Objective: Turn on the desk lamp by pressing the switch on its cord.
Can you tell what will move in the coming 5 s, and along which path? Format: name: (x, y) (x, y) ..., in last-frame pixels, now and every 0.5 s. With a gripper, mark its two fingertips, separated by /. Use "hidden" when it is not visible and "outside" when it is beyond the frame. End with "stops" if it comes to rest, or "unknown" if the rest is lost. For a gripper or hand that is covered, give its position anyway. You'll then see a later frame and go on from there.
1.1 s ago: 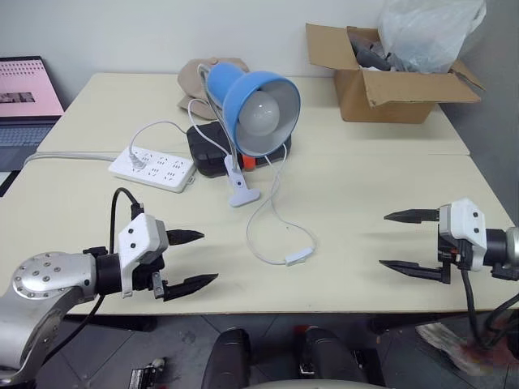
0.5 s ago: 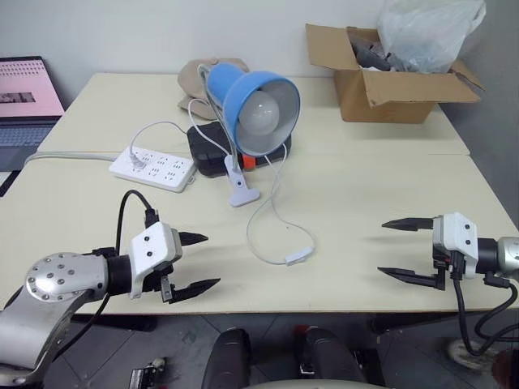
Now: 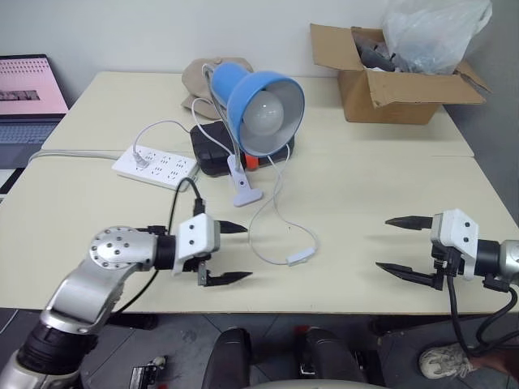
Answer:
white inline cord switch: (300, 256) (300, 256) (300, 256) (294, 252) (283, 245) (272, 237) (271, 237) (272, 237) (277, 230) (282, 223) (285, 220)
left gripper: (248, 230)/(253, 273) (271, 236)/(277, 274) (286, 239)/(293, 271) (285, 241)/(291, 264) (276, 238)/(281, 255) (266, 236)/(270, 246) (266, 236)/(270, 246) (266, 236)/(270, 246) (271, 228)/(275, 238) (277, 221)/(279, 230) (281, 217)/(284, 225)
right gripper: (384, 222)/(375, 263) (390, 221)/(377, 262) (390, 220)/(376, 262) (366, 219)/(354, 260) (326, 216)/(318, 256) (287, 213)/(282, 253) (279, 219)/(276, 249) (275, 226)/(273, 246) (289, 216)/(285, 242) (303, 206)/(296, 238) (322, 204)/(313, 241)

